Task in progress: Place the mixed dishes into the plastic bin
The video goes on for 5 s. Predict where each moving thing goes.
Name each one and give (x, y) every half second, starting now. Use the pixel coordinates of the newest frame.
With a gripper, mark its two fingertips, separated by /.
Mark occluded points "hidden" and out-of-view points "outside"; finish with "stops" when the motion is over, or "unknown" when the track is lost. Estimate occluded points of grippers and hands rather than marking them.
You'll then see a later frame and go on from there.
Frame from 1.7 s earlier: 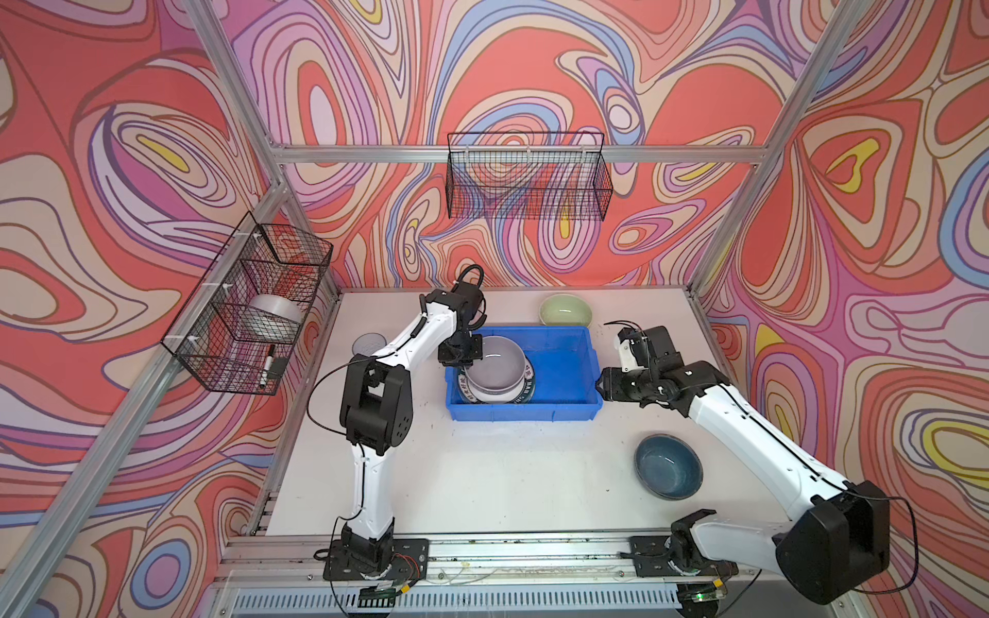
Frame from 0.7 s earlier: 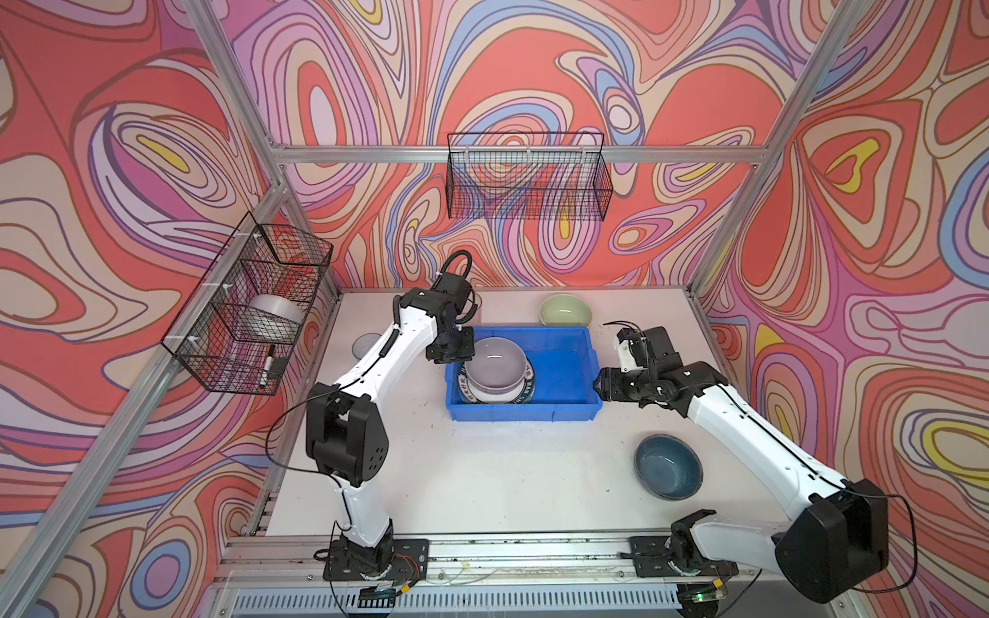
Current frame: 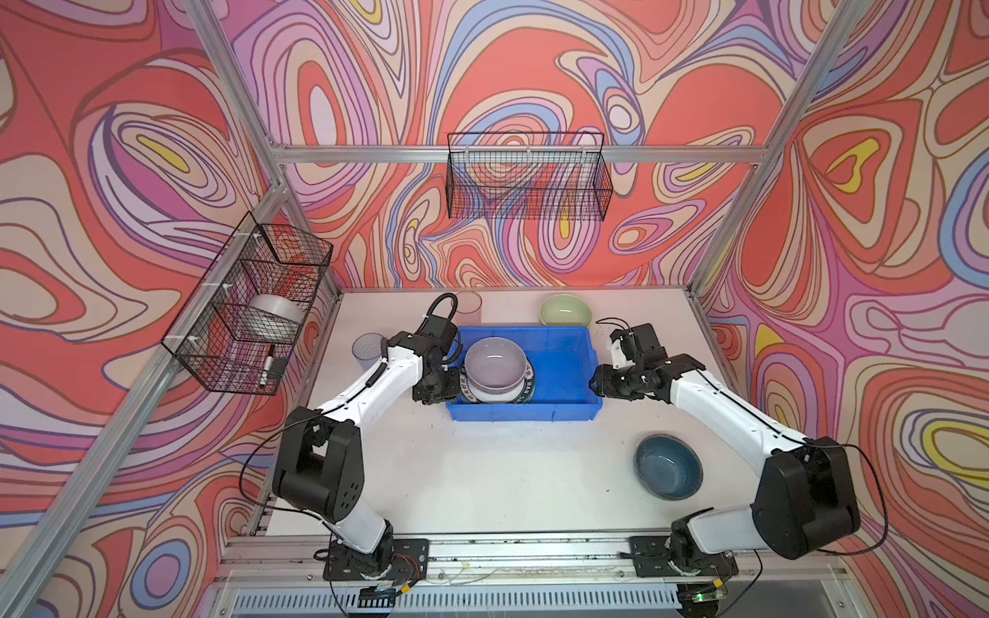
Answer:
blue plastic bin: (524, 374) (524, 374) (520, 379) (513, 399) (508, 410) stops
plate with dark patterned rim: (496, 379) (496, 379) (494, 385) (484, 408) (479, 421) stops
lavender bowl: (496, 366) (496, 366) (492, 372) (483, 395) (477, 408) stops
robot's left gripper: (441, 399)/(454, 397) (449, 396)/(453, 396) (447, 401)/(451, 401) (435, 433)/(439, 432) (426, 449)/(431, 447) (414, 440)/(430, 436) (390, 406)/(417, 400) (384, 378)/(420, 370) (387, 370)/(421, 361) stops
robot's right gripper: (590, 385)/(607, 387) (591, 391)/(602, 393) (590, 396)/(595, 396) (586, 420)/(590, 421) (582, 434)/(587, 435) (579, 402)/(594, 403) (590, 335)/(610, 340) (580, 325)/(597, 330) (581, 323)/(595, 326) (586, 323)/(591, 325) (587, 327)/(590, 327)

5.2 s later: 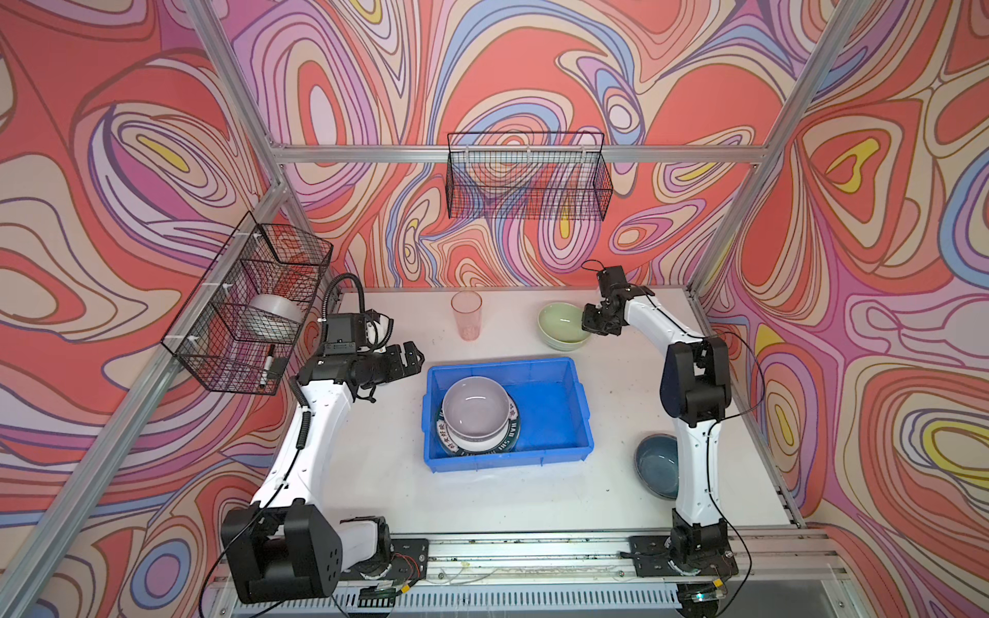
light green bowl: (564, 324) (567, 303) (513, 343) (490, 384) (477, 401) stops
robot's right gripper: (588, 327)/(590, 328) (593, 304)/(595, 304) (540, 331)/(542, 331) (514, 369)/(517, 368) (501, 380)/(503, 379) (500, 383)/(502, 382) (500, 384)/(502, 382) (498, 384)/(502, 382) (499, 375)/(514, 370) (582, 382)/(604, 383) (621, 423)/(643, 427)

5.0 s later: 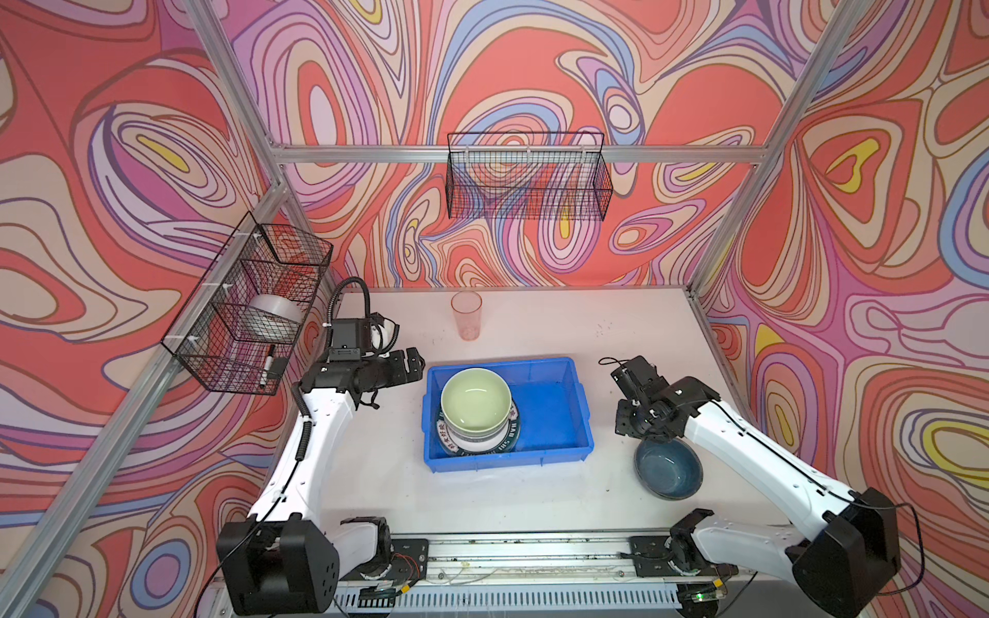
dark blue bowl: (668, 467) (668, 467) (664, 461) (646, 431) (629, 406) (626, 402) (626, 402) (626, 402) (626, 398) (626, 394) (624, 384)
robot's left gripper: (389, 371)/(424, 363) (395, 370)/(431, 367) (398, 372)/(434, 372) (396, 376)/(433, 376) stops
robot's right gripper: (622, 424)/(645, 429) (631, 449)/(651, 455) (629, 450)/(636, 452) (615, 425)/(618, 425) (598, 405)/(601, 405) (592, 401)/(600, 400) (618, 382)/(636, 384) (650, 394)/(666, 400) (644, 401)/(655, 405) (645, 403)/(649, 405) (651, 392)/(655, 393)

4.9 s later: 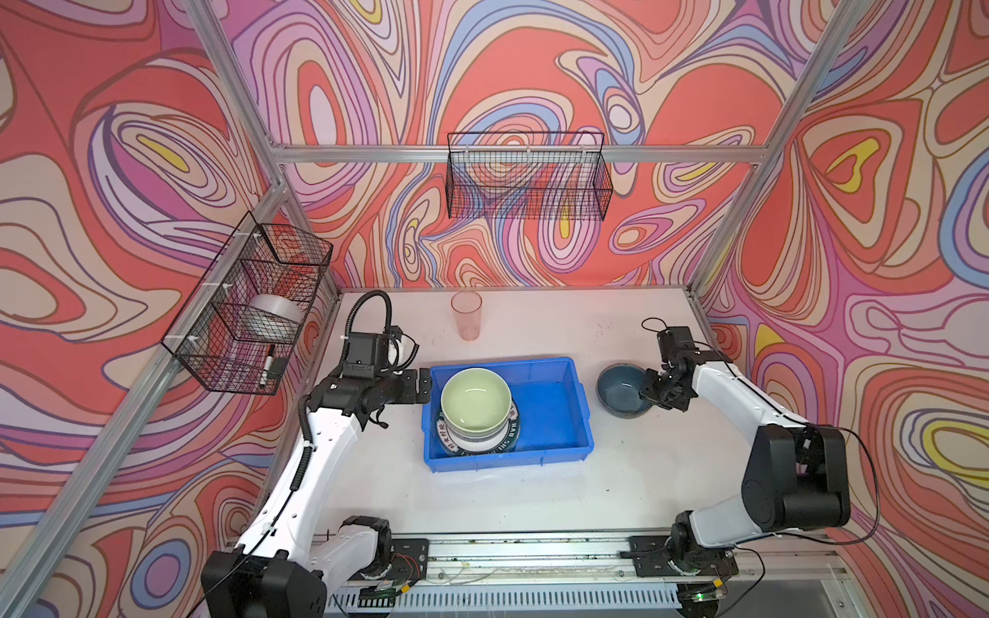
dark blue bowl: (626, 391) (616, 357) (552, 350) (498, 373) (481, 385) (477, 393) stops
robot's right gripper: (650, 400)/(654, 401) (646, 363)/(650, 364) (575, 344)/(578, 344) (516, 369)/(519, 368) (504, 376)/(507, 375) (500, 384)/(503, 383) (499, 387)/(502, 386) (496, 389)/(501, 387) (494, 388)/(502, 386) (494, 383)/(505, 380) (502, 382)/(514, 378)

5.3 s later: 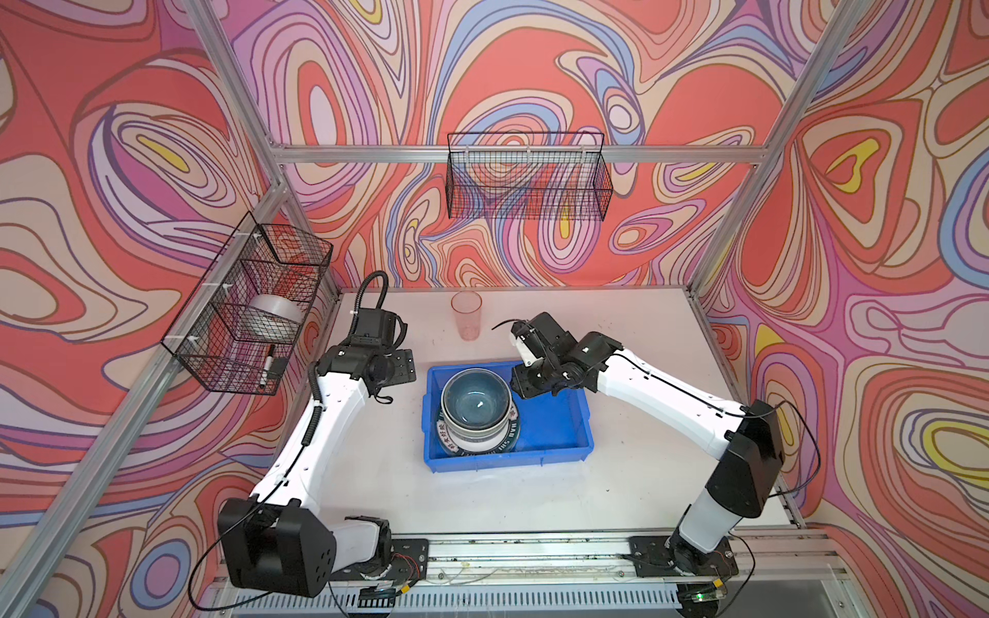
translucent blue-grey cup: hidden (374, 358) (374, 358) (374, 358) (380, 361) (383, 362) (408, 347) (439, 332) (468, 344) (479, 350) (482, 357)
robot's left gripper: (370, 374)/(406, 368) (349, 360)/(376, 354) (348, 352)/(370, 349) (347, 359)/(365, 357) (357, 360)/(366, 359) (365, 357)/(368, 357) (375, 351)/(377, 351) (417, 326)/(418, 326) (448, 340)/(450, 341) (462, 344)/(463, 345) (473, 341)/(475, 342)
robot's right gripper: (512, 386)/(525, 382) (525, 394)/(540, 389) (534, 395)/(552, 389) (546, 401)/(567, 394) (549, 404)/(570, 397) (550, 404)/(570, 396) (547, 404)/(567, 397) (525, 378)/(543, 371) (503, 355)/(520, 350) (491, 344)/(506, 339) (497, 338)/(508, 335)

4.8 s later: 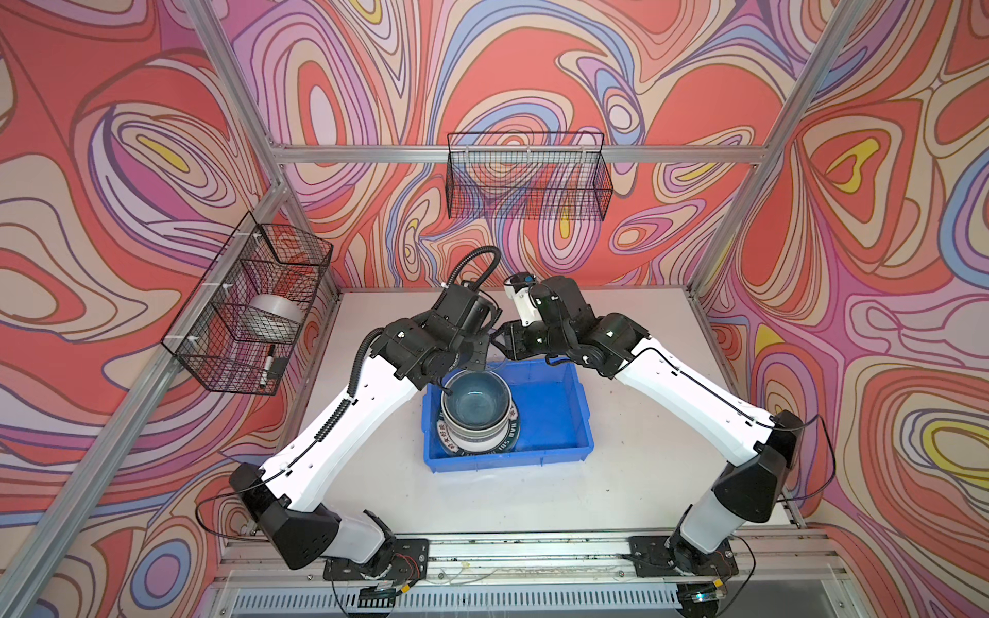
translucent blue-grey cup: (481, 351) (484, 366) (477, 394) (477, 403) (476, 401) (476, 399) (487, 384) (543, 347) (563, 365) (559, 374) (559, 374)
robot's left gripper: (470, 344)/(472, 345) (479, 338)/(485, 339) (475, 342)/(486, 344) (421, 388)/(443, 388) (403, 409)/(426, 405) stops
robot's right gripper: (492, 338)/(505, 335) (505, 337)/(510, 337) (509, 345)/(514, 343) (493, 386)/(508, 378) (478, 405)/(491, 394) (490, 392)/(492, 390) (494, 378)/(496, 377) (571, 339)/(573, 339) (578, 364)/(580, 363) (573, 371)/(575, 371) (573, 370)/(575, 369)

